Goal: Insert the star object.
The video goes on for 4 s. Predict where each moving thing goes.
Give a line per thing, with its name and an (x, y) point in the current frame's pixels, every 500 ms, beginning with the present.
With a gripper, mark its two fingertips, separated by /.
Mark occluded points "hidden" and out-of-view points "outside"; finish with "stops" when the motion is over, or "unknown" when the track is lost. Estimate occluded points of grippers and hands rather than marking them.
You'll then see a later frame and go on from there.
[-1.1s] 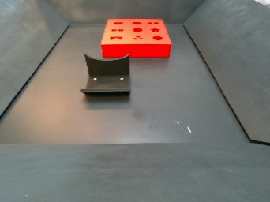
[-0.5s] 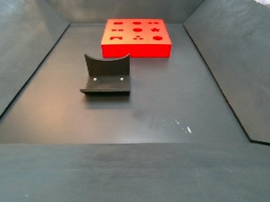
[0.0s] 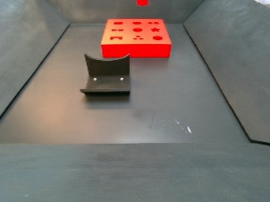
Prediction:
red star peg: (143, 2) (145, 5) (146, 8) (155, 12) (156, 15) (157, 16) (156, 19) (155, 24) (154, 27)
robot gripper: outside outside outside (149, 5)/(162, 6) (150, 8)/(163, 9) (150, 10)/(163, 11) (150, 14)/(162, 15) (149, 19)/(161, 20) (149, 23)/(160, 24)

